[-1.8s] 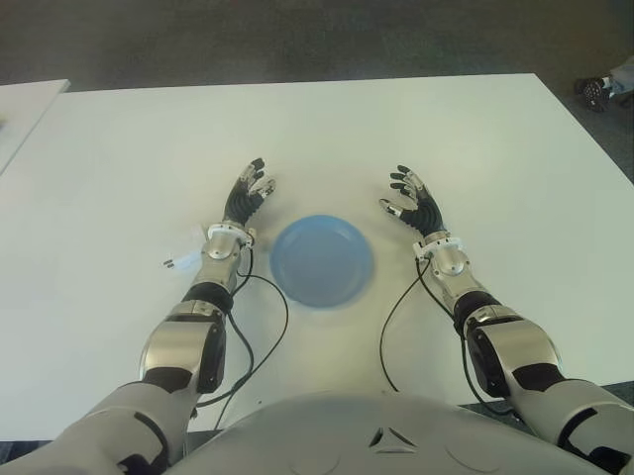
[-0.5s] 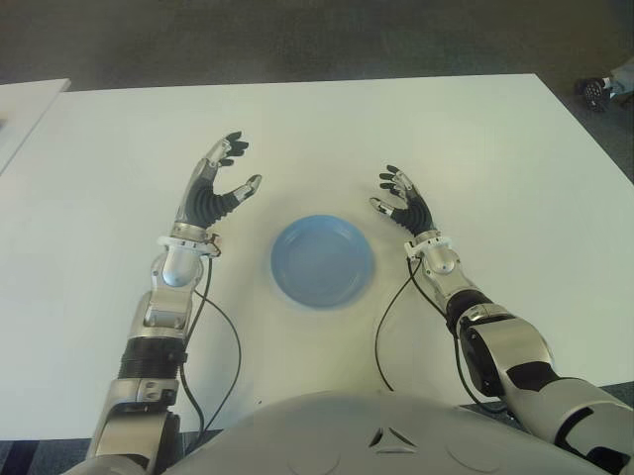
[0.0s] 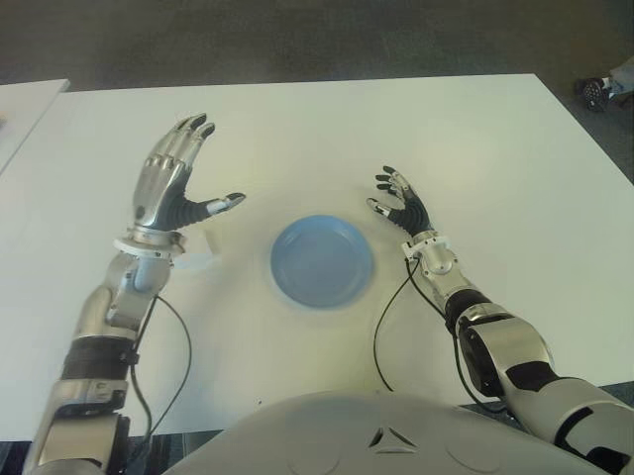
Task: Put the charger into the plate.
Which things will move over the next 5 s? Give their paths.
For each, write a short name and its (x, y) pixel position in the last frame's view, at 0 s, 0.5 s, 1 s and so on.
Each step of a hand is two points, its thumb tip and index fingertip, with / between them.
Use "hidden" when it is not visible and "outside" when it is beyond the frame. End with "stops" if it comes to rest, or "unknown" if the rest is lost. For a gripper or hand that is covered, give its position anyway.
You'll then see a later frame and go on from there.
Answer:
left robot hand: (245, 196)/(214, 125) (208, 208)/(174, 147) (211, 211)/(177, 150) (209, 210)/(175, 150) (207, 210)/(173, 149) (208, 214)/(178, 155) (211, 243)/(194, 192) (212, 266)/(204, 220) (211, 260)/(201, 213) (210, 253)/(198, 205) (211, 255)/(196, 206)
right robot hand: (368, 200)/(383, 167) (367, 200)/(382, 167) (365, 201)/(380, 167) (368, 198)/(384, 166) (372, 194)/(388, 164) (376, 190)/(390, 164) (377, 188)/(391, 163) (378, 188)/(392, 163) (378, 187)/(392, 163) (379, 185)/(393, 162) (382, 181)/(396, 158)

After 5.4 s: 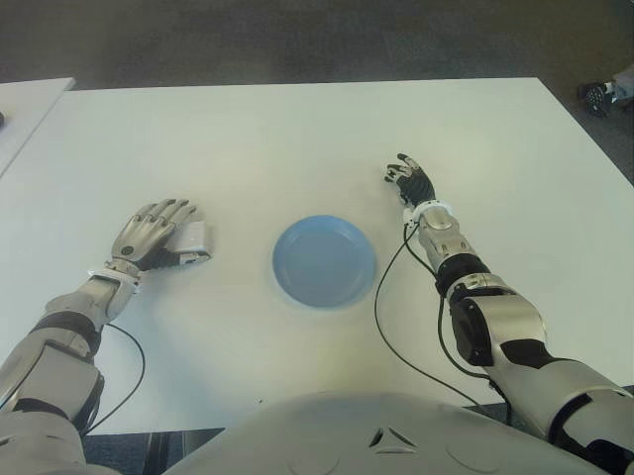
white charger: (186, 240) (186, 240) (186, 240) (185, 242) (184, 244) (184, 246) (189, 246) (204, 234) (223, 213) (242, 192) (272, 204)
left robot hand: (211, 256)/(195, 208) (210, 257)/(197, 209) (209, 257)/(198, 211) (208, 257)/(193, 217) (208, 259)/(186, 222) (209, 261)/(186, 225) (213, 263)/(193, 226) (226, 253)/(208, 213) (246, 233)/(227, 192) (265, 214)/(247, 171) (292, 226)/(277, 183)

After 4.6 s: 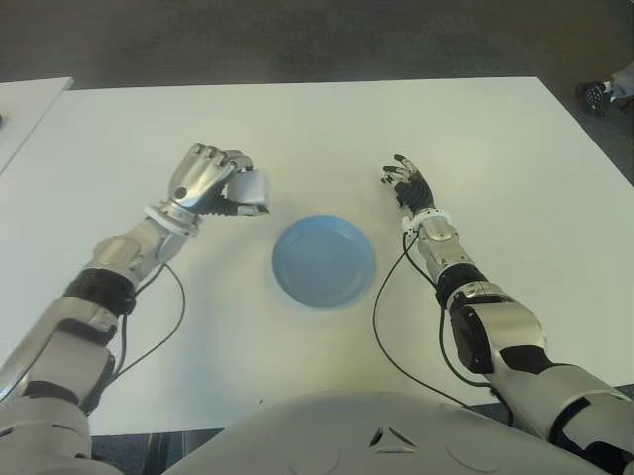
white charger: (246, 188) (278, 208) (311, 228) (320, 236) (321, 243) (319, 251) stops
left robot hand: (268, 210)/(251, 167) (298, 230)/(284, 187) (328, 250)/(317, 207) (336, 258)/(327, 213) (337, 265)/(336, 214) (336, 263)/(344, 200) (329, 251)/(336, 182) (318, 233)/(318, 164) (296, 188)/(284, 137) (257, 166)/(243, 139) (245, 171)/(235, 156)

